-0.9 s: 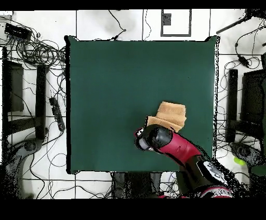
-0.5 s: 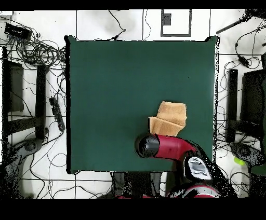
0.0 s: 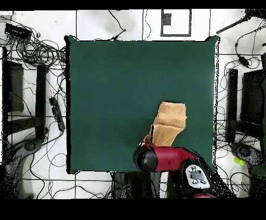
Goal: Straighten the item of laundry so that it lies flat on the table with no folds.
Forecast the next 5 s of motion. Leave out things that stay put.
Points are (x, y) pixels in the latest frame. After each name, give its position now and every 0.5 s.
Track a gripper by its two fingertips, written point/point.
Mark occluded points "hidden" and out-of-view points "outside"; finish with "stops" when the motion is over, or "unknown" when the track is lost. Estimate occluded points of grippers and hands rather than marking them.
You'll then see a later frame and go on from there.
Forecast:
tan towel: (165, 129) (165, 131) (165, 130) (165, 129) (164, 128) (162, 127) (159, 121) (156, 116) (155, 115) (153, 114) (152, 114)
gripper: (152, 148)/(152, 148) (153, 156)/(153, 156) (153, 147)/(153, 147) (150, 142)/(150, 142) (148, 141)/(148, 141) (142, 134)/(142, 134) (136, 123)/(136, 123) (134, 116)/(134, 116) (132, 115)/(132, 115) (131, 115)/(131, 115) (129, 112)/(129, 112)

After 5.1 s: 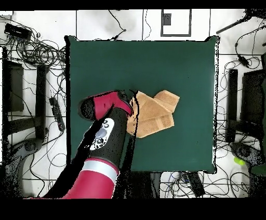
tan towel: (151, 114) (149, 112) (148, 108) (146, 104) (145, 100) (144, 97) (145, 95) stops
gripper: (129, 111)/(129, 111) (131, 106)/(131, 106) (128, 101)/(128, 101) (125, 97)/(125, 97) (124, 92)/(124, 92) (123, 87)/(123, 87) (123, 83)/(123, 83) (124, 82)/(124, 82) (123, 82)/(123, 82) (120, 81)/(126, 81) (121, 81)/(128, 83)

